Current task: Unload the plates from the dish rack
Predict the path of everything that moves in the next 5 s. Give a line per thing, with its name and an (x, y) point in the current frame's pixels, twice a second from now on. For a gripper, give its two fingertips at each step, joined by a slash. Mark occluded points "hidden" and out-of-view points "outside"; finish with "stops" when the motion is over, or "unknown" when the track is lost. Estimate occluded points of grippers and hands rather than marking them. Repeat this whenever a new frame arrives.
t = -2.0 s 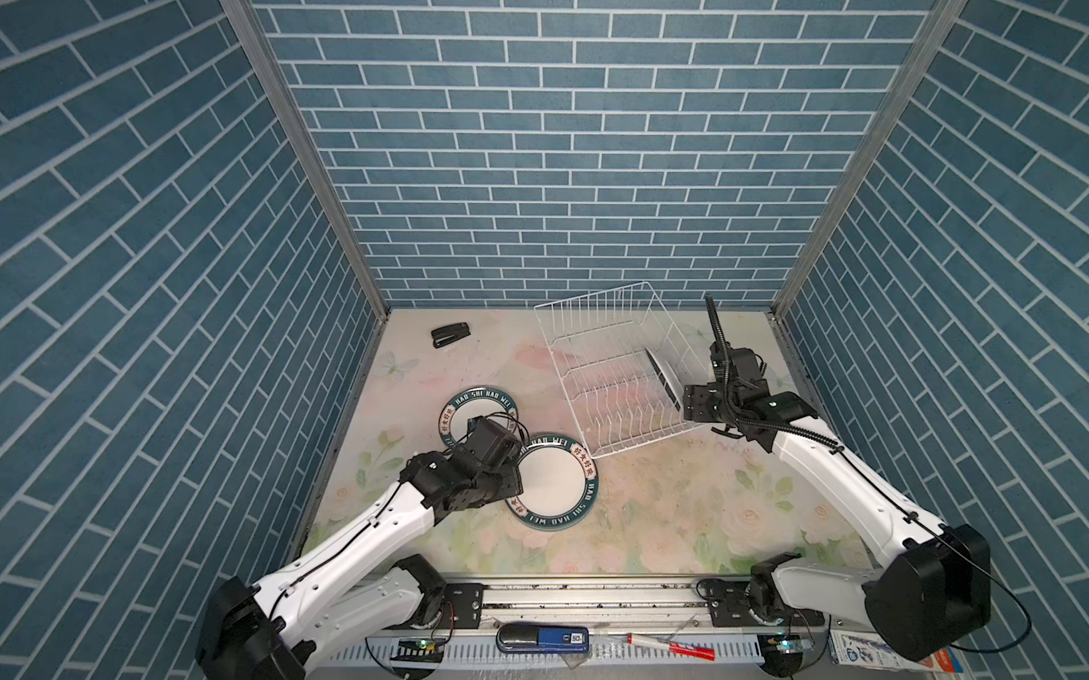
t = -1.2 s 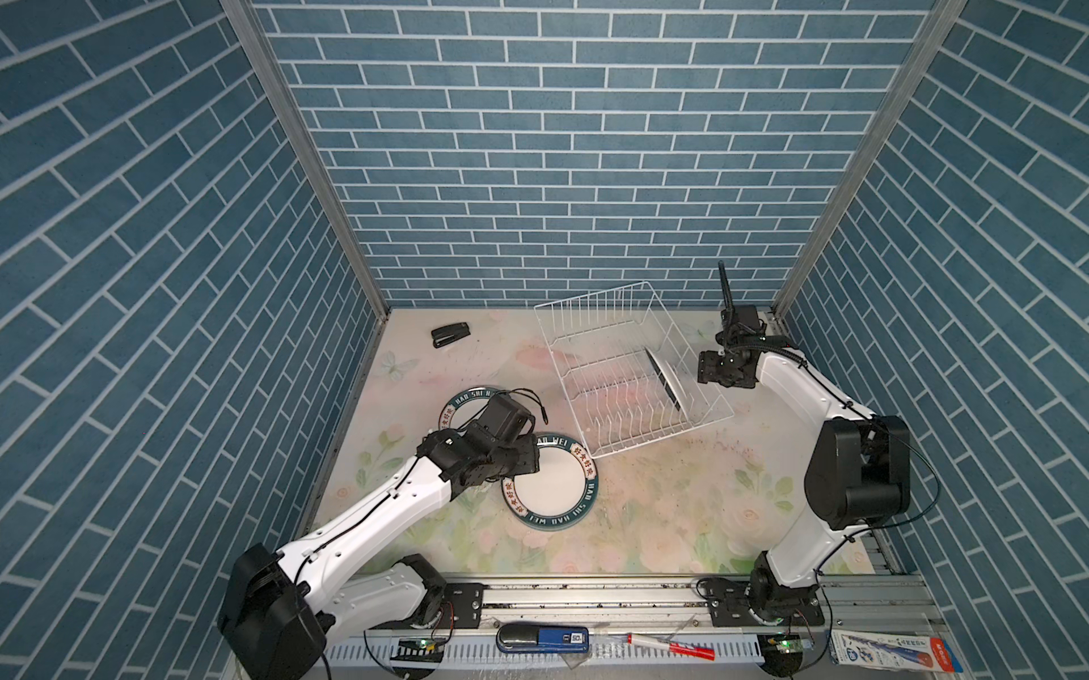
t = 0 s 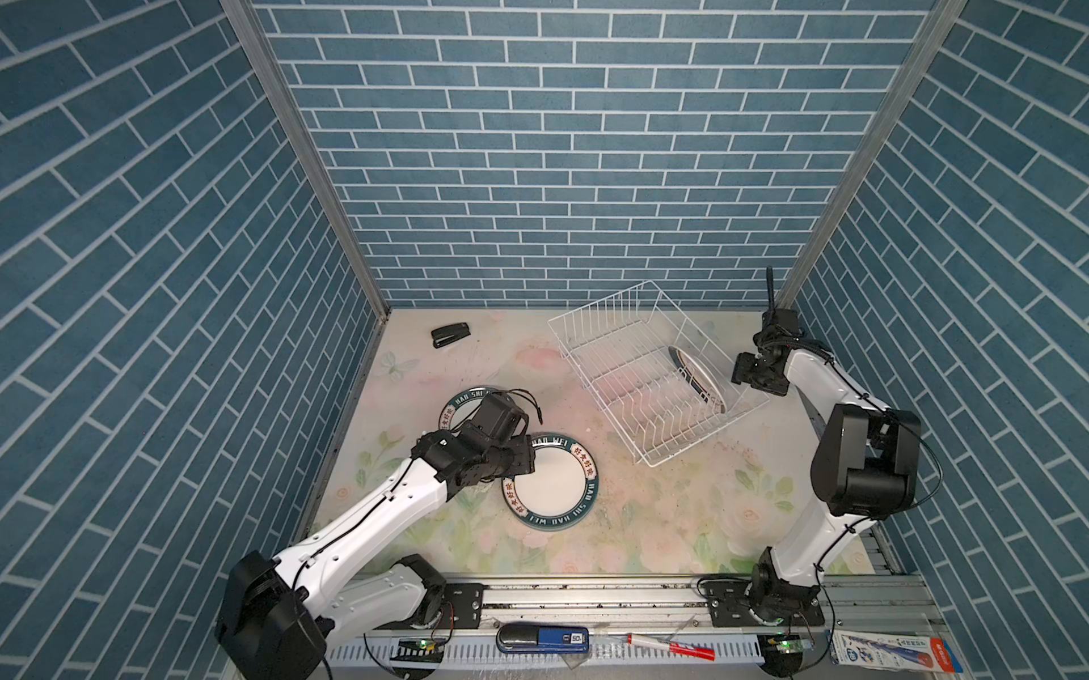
white plate with green rim and red ring: (696, 379) (696, 379) (696, 379) (696, 379) (696, 379) (695, 376) (695, 368) (714, 337) (747, 290) (723, 298) (644, 337)
robot's left gripper: (505, 458)/(533, 454) (486, 454)/(524, 447) (459, 443)/(504, 436) (439, 436)/(487, 426) (434, 438)/(482, 425) (436, 443)/(484, 431) (440, 445)/(487, 433) (442, 447)/(488, 435) (435, 447)/(482, 431) (442, 443)/(487, 430) (464, 431)/(506, 426)
robot's right gripper: (737, 377)/(764, 385) (747, 347)/(780, 356) (702, 373)/(737, 371) (690, 388)/(722, 380) (695, 383)/(715, 377) (706, 373)/(711, 371) (714, 372)/(717, 371) (737, 358)/(740, 357) (773, 305)/(776, 305) (733, 318)/(735, 319) (661, 356)/(662, 357)

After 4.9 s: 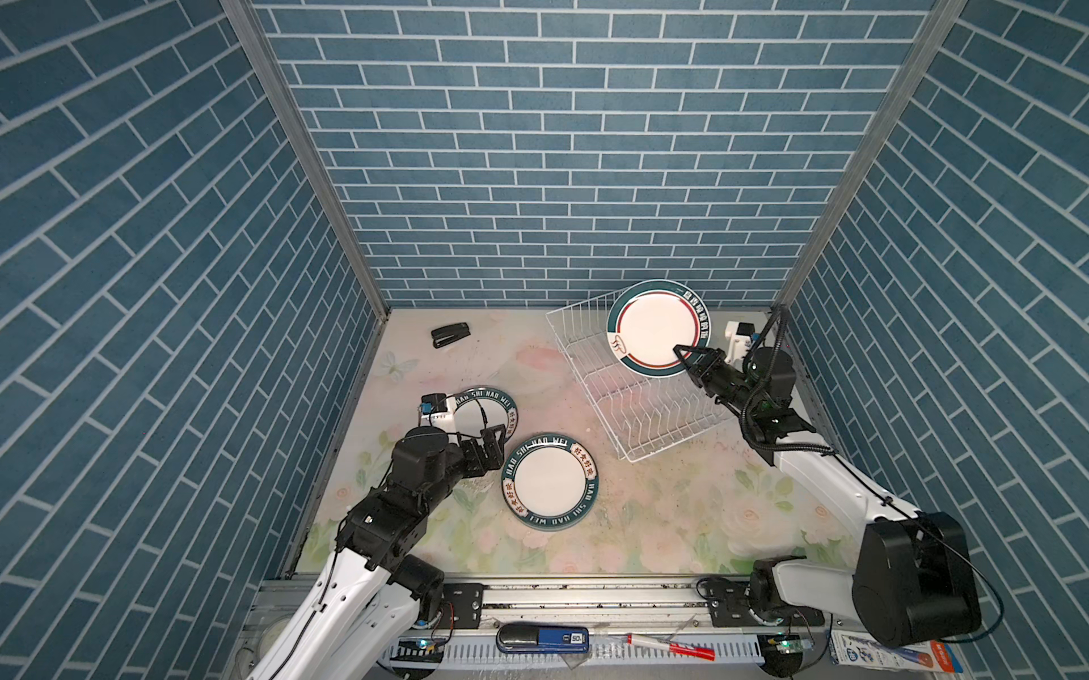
white plate with green rim and red ring: (659, 328) (585, 374) (563, 386) (539, 394) (529, 403) (521, 406) (519, 409) (503, 415) (489, 445) (487, 474) (500, 479)
robot's left gripper: (462, 434)/(504, 428) (471, 432)/(512, 428) (473, 434)/(508, 426) (478, 425)/(506, 415) (488, 417)/(500, 410) (494, 418)/(498, 416) (492, 420)/(493, 419) (477, 419)/(479, 418) (456, 458)/(458, 457) (457, 481)/(459, 479) (469, 487)/(471, 485)
robot's right gripper: (675, 348)/(675, 349) (609, 387)/(610, 388) (586, 397)/(587, 399) (563, 403)/(564, 404) (554, 414)/(554, 415) (547, 413)/(547, 414) (542, 410)/(551, 413) (591, 389)/(622, 386) (665, 407)/(712, 403) (664, 427)/(709, 421) (657, 432)/(700, 424)

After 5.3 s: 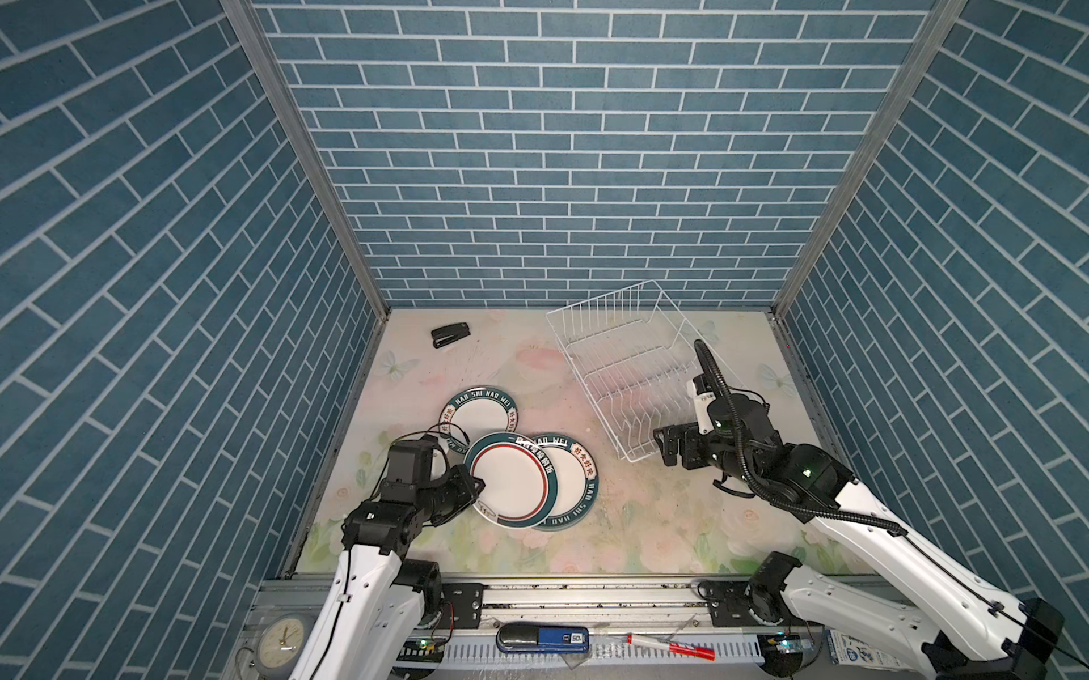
white plate with green rim and red ring: (509, 479) (520, 478) (532, 476) (542, 475) stops
robot's left gripper: (482, 485)/(484, 484) (502, 476)/(504, 475) (496, 483)/(509, 476) (499, 475)/(516, 468) (500, 473)/(524, 466) (463, 406)/(510, 402) (426, 364)/(477, 367) (422, 404)/(467, 408) stops
robot's right gripper: (655, 433)/(698, 425) (655, 435)/(697, 427) (654, 439)/(696, 431) (655, 446)/(696, 437) (657, 449)/(698, 440) (707, 411)/(759, 416) (729, 372)/(783, 375) (729, 407)/(778, 409) (730, 398)/(776, 404) (726, 389)/(770, 395) (734, 379)/(776, 387)

